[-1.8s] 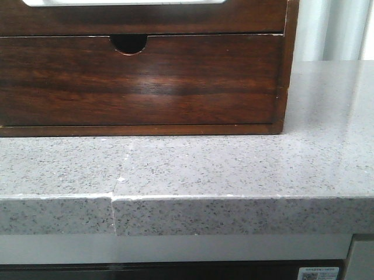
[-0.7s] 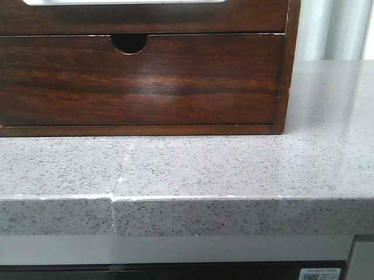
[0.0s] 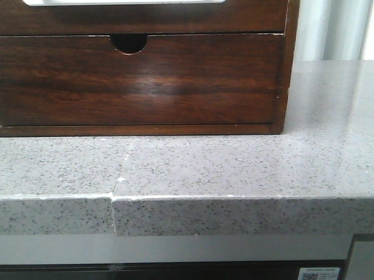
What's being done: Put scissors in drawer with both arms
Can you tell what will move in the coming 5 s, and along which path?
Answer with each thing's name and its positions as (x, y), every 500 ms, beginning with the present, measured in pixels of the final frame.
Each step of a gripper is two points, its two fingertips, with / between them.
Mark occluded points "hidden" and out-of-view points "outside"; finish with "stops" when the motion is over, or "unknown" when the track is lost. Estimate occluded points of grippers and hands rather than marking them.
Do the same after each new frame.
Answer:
dark wooden drawer with white handle: (142, 17) (142, 17) (142, 17) (142, 17) (142, 17) (142, 17) (142, 17) (142, 17) (142, 16) (158, 24) (164, 27)
left gripper: outside outside outside outside outside (22, 14)/(18, 7) (67, 12)/(62, 5) (64, 9)/(60, 3) (58, 5)/(54, 1) outside outside

